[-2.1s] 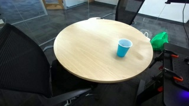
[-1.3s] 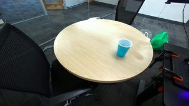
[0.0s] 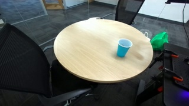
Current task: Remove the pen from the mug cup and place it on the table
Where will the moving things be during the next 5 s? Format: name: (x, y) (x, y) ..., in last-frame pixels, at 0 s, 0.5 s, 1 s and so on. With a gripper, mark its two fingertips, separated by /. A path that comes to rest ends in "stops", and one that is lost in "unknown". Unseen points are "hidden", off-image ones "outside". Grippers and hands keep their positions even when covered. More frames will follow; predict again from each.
gripper: outside outside outside outside (136, 5)/(153, 6) (130, 13)/(145, 16) (128, 16)/(143, 19) (127, 20)/(141, 24) (123, 29)/(137, 34) (124, 37)/(132, 40) (124, 40)/(130, 43)

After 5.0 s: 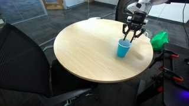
orange and black pen: (122, 50) (122, 50) (122, 50) (122, 50) (121, 50) (121, 49) (121, 47) (123, 40) (123, 31) (123, 21) (120, 18)
gripper: (124, 40)/(130, 43) (123, 42)/(129, 44) (121, 44)/(126, 45) (120, 45)/(125, 47) (120, 46)/(124, 47) (121, 47)/(122, 47) (120, 45)/(122, 45) (122, 38)/(124, 39) (127, 29)/(129, 30) (123, 18)/(124, 19) (119, 16)/(121, 17)

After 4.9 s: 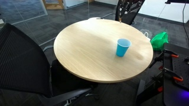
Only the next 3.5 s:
orange and black pen: (120, 18) (119, 17) (115, 15) (108, 20) (102, 28) (100, 36) (99, 40) (98, 44)
gripper: (119, 16)/(121, 17) (118, 14)/(120, 15) (113, 12)/(114, 13) (104, 18)/(105, 19) (100, 28)/(101, 28) (97, 36)/(99, 36) (96, 42)/(98, 43) (91, 33)/(98, 37)

